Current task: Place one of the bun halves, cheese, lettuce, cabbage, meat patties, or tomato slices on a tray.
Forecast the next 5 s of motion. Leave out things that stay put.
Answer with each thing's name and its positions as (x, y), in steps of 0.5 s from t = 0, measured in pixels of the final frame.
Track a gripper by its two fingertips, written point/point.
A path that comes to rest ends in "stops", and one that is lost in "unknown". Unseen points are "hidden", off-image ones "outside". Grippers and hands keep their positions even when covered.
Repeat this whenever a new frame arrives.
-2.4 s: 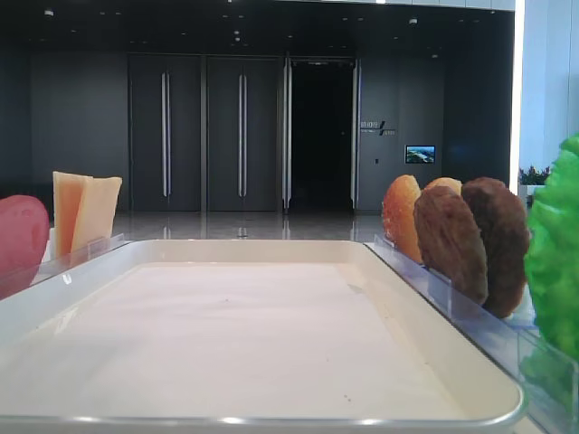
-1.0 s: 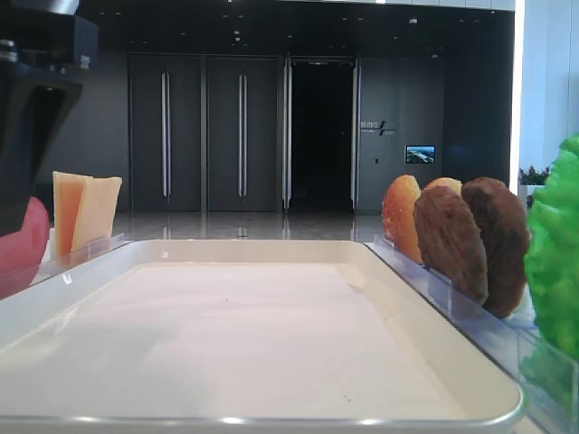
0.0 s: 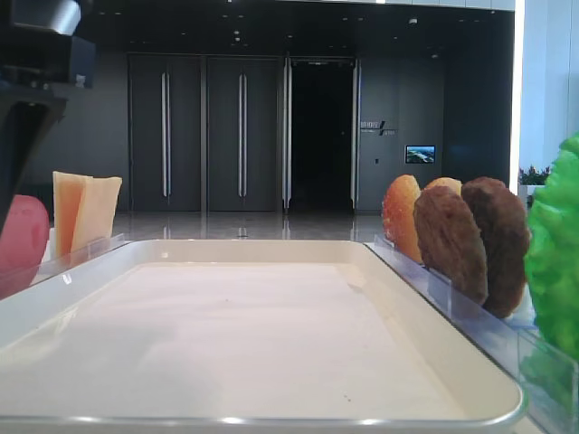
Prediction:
toasted bottom bun half: hidden hidden hidden hidden hidden (0, 71) (73, 43) (207, 10) (231, 96) (252, 176) (248, 223)
robot's left gripper: outside outside outside outside outside outside outside outside (137, 49)/(155, 27) (227, 160)/(243, 140) (224, 229)/(240, 211)

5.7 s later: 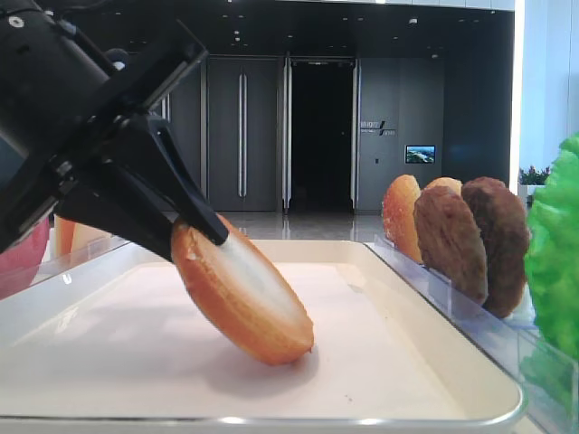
toasted bottom bun half: (242, 289) (242, 290) (230, 302) (215, 319) (208, 334) (205, 347) stops
robot's left gripper: (216, 271)/(232, 255) (216, 271)/(232, 255) (195, 292)/(253, 235) (150, 330)/(225, 268) (132, 342)/(224, 271) (87, 294)/(185, 239) (68, 176)/(159, 140) (48, 72)/(131, 51) outside/(41, 68) outside outside

